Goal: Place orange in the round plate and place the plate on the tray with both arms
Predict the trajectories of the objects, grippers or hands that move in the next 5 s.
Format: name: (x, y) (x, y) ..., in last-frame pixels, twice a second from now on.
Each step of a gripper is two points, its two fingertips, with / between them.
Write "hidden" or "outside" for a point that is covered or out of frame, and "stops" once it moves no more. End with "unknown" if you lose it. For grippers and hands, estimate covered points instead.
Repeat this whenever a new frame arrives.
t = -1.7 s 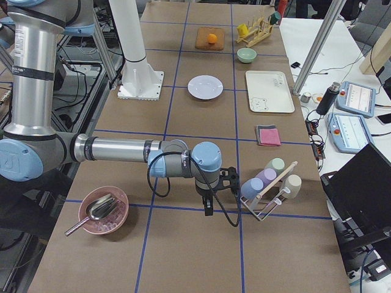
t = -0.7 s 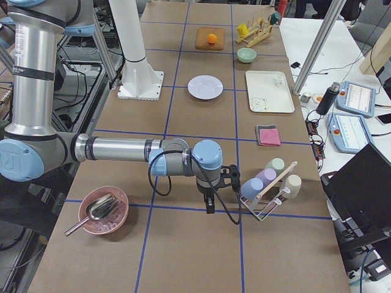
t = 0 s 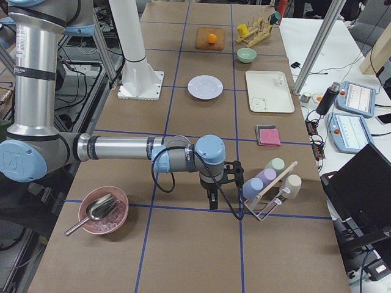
orange: (212, 39) (212, 39) (212, 39) (212, 39) (212, 39) (212, 39) (214, 39) (216, 38) (216, 41) (211, 61) (206, 81)
robot's left gripper: (226, 1)/(221, 5) (225, 20)/(222, 25) (221, 32)/(218, 38) (217, 35)/(214, 41) (215, 36)/(212, 43) (215, 38)/(212, 44) (214, 39)/(211, 45) (214, 39)/(211, 44) (218, 41)/(215, 46) (212, 62)/(210, 69) (206, 84)/(204, 91)

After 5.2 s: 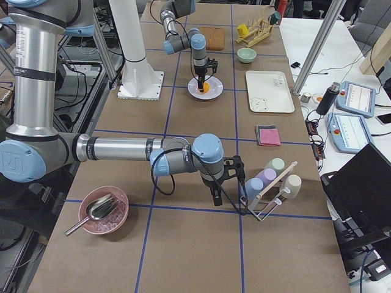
robot's left gripper: (205, 87)/(203, 94) (206, 85)/(204, 94) (220, 59)/(217, 67) (237, 27)/(231, 34) outside/(228, 6) outside outside stops
robot's right gripper: (214, 180)/(218, 201) (214, 178)/(218, 199) (222, 160)/(221, 181) (229, 133)/(223, 153) (231, 104)/(223, 122) (223, 93)/(215, 108) (206, 96)/(199, 109) (201, 96)/(195, 108) (201, 95)/(196, 104) (201, 94)/(196, 101) (199, 92)/(196, 97)

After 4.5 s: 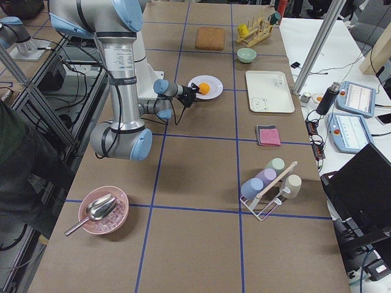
orange: (203, 89) (205, 88) (207, 87) (208, 86) (229, 83) (251, 80) (272, 79) (278, 82) (274, 86) (271, 88) (267, 88)
white round plate: (205, 87) (207, 86) (208, 85) (209, 84) (227, 82) (245, 79) (262, 77) (269, 81) (267, 85) (265, 89) (265, 89)
robot's right gripper: (201, 94)/(196, 101) (199, 92)/(196, 98) (198, 93)/(196, 96) (202, 88)/(201, 89) (213, 81)/(212, 82) (229, 75)/(229, 76) (253, 81)/(253, 81) (258, 84)/(258, 85) (256, 86)/(253, 88) (247, 77)/(240, 89) (249, 79)/(241, 92)

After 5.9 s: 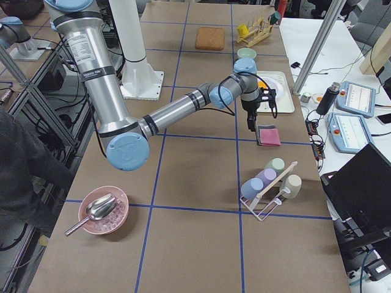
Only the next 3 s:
robot's right gripper: (255, 117)/(253, 131) (241, 159)/(244, 177) (215, 182)/(219, 203) (206, 181)/(209, 202) stops

